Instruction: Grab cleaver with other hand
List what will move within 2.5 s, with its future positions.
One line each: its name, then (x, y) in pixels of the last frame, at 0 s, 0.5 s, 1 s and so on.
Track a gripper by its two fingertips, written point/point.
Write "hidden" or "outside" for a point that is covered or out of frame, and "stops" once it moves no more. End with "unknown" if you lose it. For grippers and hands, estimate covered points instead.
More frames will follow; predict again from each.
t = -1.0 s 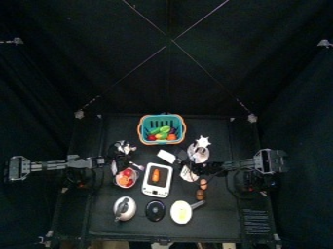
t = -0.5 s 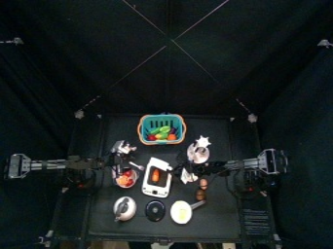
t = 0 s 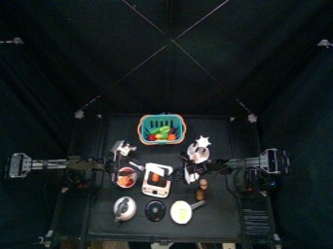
robot's left gripper: (137, 162)/(135, 174) (140, 163)/(138, 175) (145, 163)/(143, 175) (147, 163)/(145, 174) (147, 167)/(146, 171) (146, 167)/(145, 171)

